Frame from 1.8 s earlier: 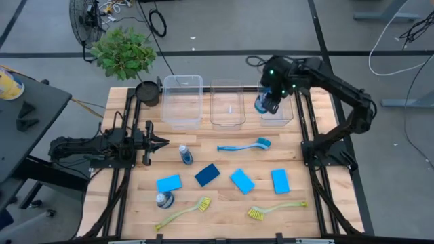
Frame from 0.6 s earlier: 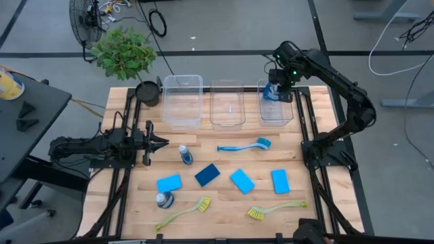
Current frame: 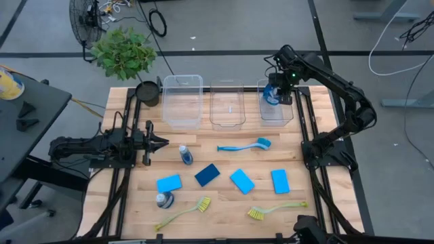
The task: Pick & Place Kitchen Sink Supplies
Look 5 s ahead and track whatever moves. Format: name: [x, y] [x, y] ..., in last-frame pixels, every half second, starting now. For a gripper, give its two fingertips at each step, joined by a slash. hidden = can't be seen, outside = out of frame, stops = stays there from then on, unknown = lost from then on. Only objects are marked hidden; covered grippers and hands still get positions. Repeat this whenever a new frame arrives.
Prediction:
robot's right gripper: [277, 95]/[277, 90] [277, 96]/[277, 91] [275, 94]/[276, 90] [275, 95]/[277, 90] [275, 93]/[279, 85] [277, 90]/[281, 82] [276, 103]/[280, 100] [281, 104]/[281, 104] [280, 105]/[280, 105] [281, 101]/[281, 101] [281, 97]/[281, 97]

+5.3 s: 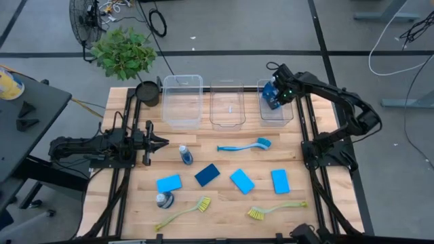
robot's right gripper: [280, 101]/[280, 101] [272, 98]/[272, 98] [256, 101]/[256, 101] [235, 125]/[235, 125] [214, 143]/[214, 142] [207, 161]/[206, 154] [196, 158]/[195, 146] [187, 153]/[187, 142] [185, 155]/[184, 143] [184, 155]/[183, 144] [182, 155]/[181, 144]

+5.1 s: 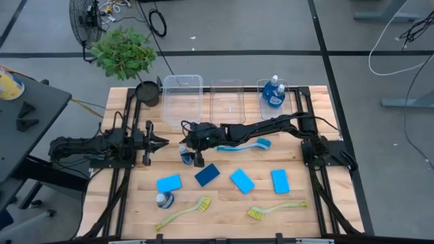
blue dish soap bottle: [186, 155] [186, 155] [186, 154] [187, 147] [192, 130] [210, 102] [229, 82] [247, 82] [266, 82] [276, 85] [279, 89]
robot's right gripper: [181, 155]/[180, 144] [183, 154]/[182, 145] [183, 153]/[182, 147] [184, 147]/[183, 141] [189, 128]/[190, 122] [208, 96]/[210, 90] [227, 75]/[230, 70] [248, 75]/[252, 71] [265, 77]/[269, 74] [277, 79]/[281, 77] [279, 83]/[283, 82]

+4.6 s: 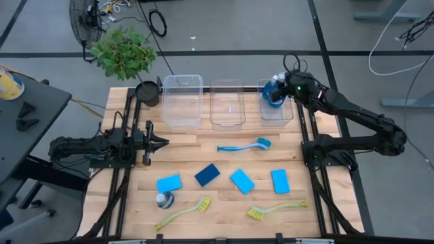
blue dish soap bottle: [278, 85] [279, 89] [278, 95] [277, 101] [276, 102] stops
robot's right gripper: [277, 80]/[282, 78] [279, 83]/[284, 82] [280, 89]/[284, 88] [281, 92]/[286, 92] [281, 93]/[286, 92] [278, 93]/[283, 93] [276, 93]/[281, 93] [274, 94]/[281, 94] [271, 95]/[281, 94] [272, 99]/[282, 97] [271, 99]/[282, 95]

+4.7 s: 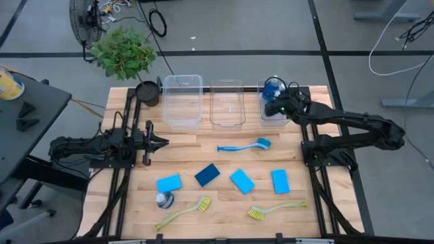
robot's right gripper: [272, 100]/[283, 98] [266, 98]/[276, 92] [248, 121]/[253, 109] [227, 162]/[224, 149] [211, 181]/[206, 167] [196, 191]/[190, 177] [181, 197]/[175, 183] [178, 198]/[172, 183] [169, 199]/[164, 184] [166, 203]/[161, 189] [163, 205]/[158, 190]

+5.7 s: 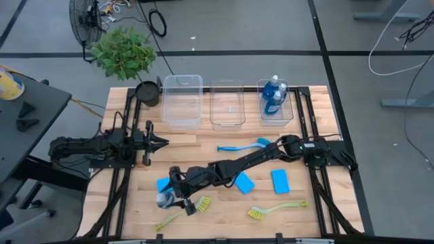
blue dish soap bottle: [165, 199] [165, 199] [165, 199] [165, 199] [165, 199] [165, 199] [165, 199] [165, 199] [162, 194] [158, 187] [161, 189]
robot's right gripper: [165, 206]/[161, 193] [163, 206]/[157, 191] [163, 203]/[158, 189] [161, 207]/[156, 193] [161, 207]/[156, 194] [160, 205]/[156, 192] [159, 202]/[157, 195] [159, 202]/[157, 195] [155, 199]/[153, 193] [153, 189]/[151, 182] [158, 191]/[156, 184]

